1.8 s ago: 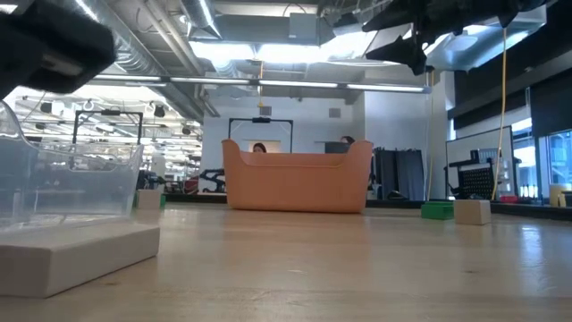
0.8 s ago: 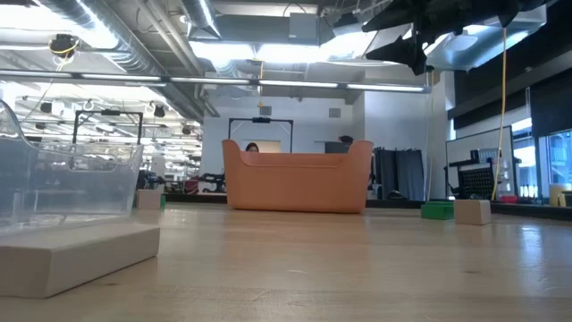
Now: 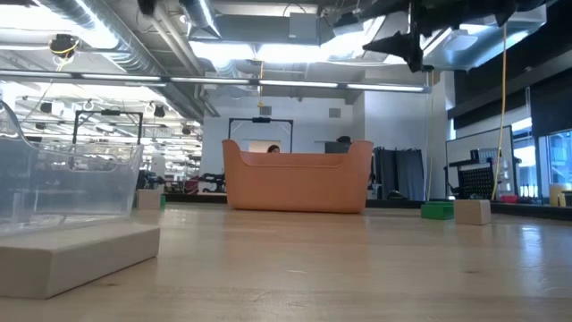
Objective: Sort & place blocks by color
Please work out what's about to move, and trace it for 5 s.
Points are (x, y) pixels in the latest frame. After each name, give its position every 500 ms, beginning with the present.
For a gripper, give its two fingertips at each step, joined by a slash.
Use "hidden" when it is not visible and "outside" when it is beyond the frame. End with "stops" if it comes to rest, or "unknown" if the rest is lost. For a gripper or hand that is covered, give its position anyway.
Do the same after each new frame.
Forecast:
blue toy brick: hidden (220, 25) (241, 18) (291, 16) (301, 16) (316, 17) (351, 20) (382, 17) (366, 30) (323, 123) (312, 151)
robot's left gripper: outside (232, 28)/(231, 14) (244, 23)/(245, 8) (311, 13)/outside (318, 16)/(321, 0) (318, 17)/(320, 0) (269, 26)/outside (207, 14)/outside stops
robot's right gripper: (358, 18)/(362, 47) outside/(357, 28) (346, 16)/(348, 46) (303, 9)/(300, 44) outside/(299, 29) (300, 6)/(299, 23) (346, 35)/(344, 50) (372, 22)/(371, 38) (355, 29)/(355, 44) (313, 132)/(320, 137) (308, 164)/(319, 169)

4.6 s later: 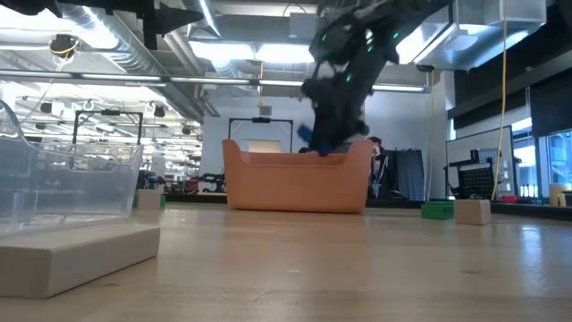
blue toy brick: (315, 141) (311, 153) hidden hidden hidden hidden hidden hidden hidden hidden hidden
green toy brick: (439, 210) (439, 210) (439, 210) (439, 210) (439, 210) (439, 210) (439, 210) (439, 210) (441, 210) (451, 209) (452, 174)
robot's right gripper: (312, 151)/(319, 155) (305, 163)/(321, 170) (301, 145)/(318, 152) (319, 114)/(329, 123) (365, 8)/(367, 42) outside/(382, 25) (401, 74)/(422, 107) (436, 166)/(478, 179) (418, 197)/(460, 207) (431, 214)/(461, 218) (451, 192)/(462, 193)

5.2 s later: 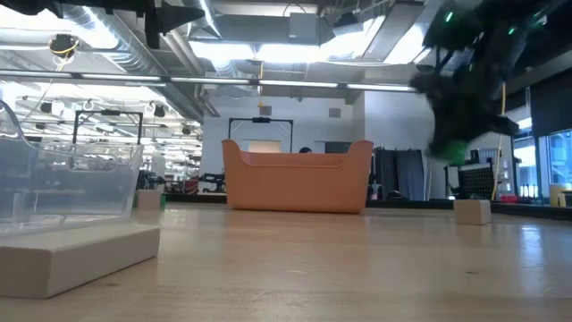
green toy brick: (449, 151) (398, 38) (377, 43) (329, 21) (319, 2) hidden hidden hidden hidden hidden hidden
robot's left gripper: (205, 12)/outside (205, 12)/outside (226, 31)/(227, 2) (297, 40)/(301, 9) (313, 18)/outside (315, 1)/outside outside (283, 20)/(285, 10) outside outside (113, 23)/(101, 12)
robot's right gripper: (433, 154)/(442, 158) (385, 30)/(387, 41) (364, 44)/(366, 55) (317, 9)/(316, 22) outside outside outside outside/(311, 3) outside outside outside/(365, 9)

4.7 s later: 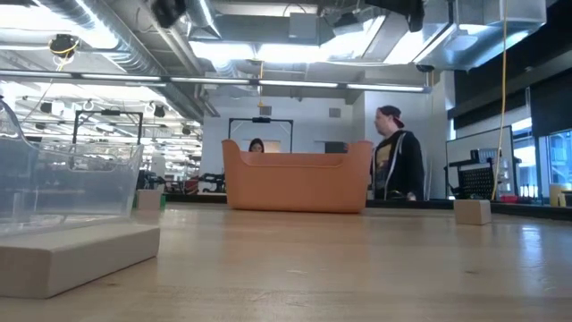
green toy brick: hidden (70, 32) (55, 104) (29, 177) (26, 198) (29, 208) stops
robot's left gripper: outside (66, 56)/(45, 48) (51, 149)/(24, 147) (37, 157)/outside (53, 118)/outside (187, 31)/(185, 15) (218, 0)/outside (219, 3)/outside (206, 66)/(216, 51) (169, 160)/(185, 157) (143, 197)/(161, 197)

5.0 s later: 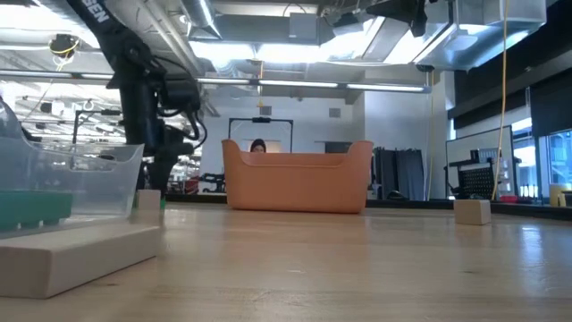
green toy brick: (149, 201) (147, 201) (182, 111) (188, 2) hidden hidden (71, 14) (12, 141) (11, 176) hidden hidden
robot's left gripper: (143, 197)/(161, 197) (139, 205)/(150, 206) (189, 114)/(196, 110) outside outside outside (86, 37)/(74, 7) (1, 167)/outside (18, 183)/outside (41, 140)/outside (198, 20)/outside
robot's right gripper: outside/(366, 12) outside/(366, 12) outside/(366, 12) outside/(358, 24) stops

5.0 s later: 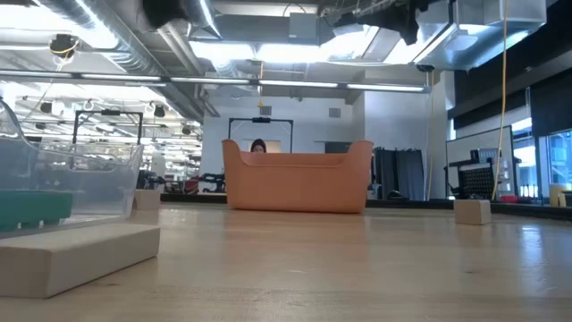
green toy brick: hidden hidden hidden hidden hidden hidden hidden (496, 237) (387, 221) stops
robot's left gripper: (198, 20)/outside outside outside outside outside stops
robot's right gripper: outside/(357, 23) outside/(355, 11) outside outside outside outside outside (462, 219)/(462, 219) (355, 158)/(355, 158) (415, 151)/(415, 158) (384, 154)/(405, 175)

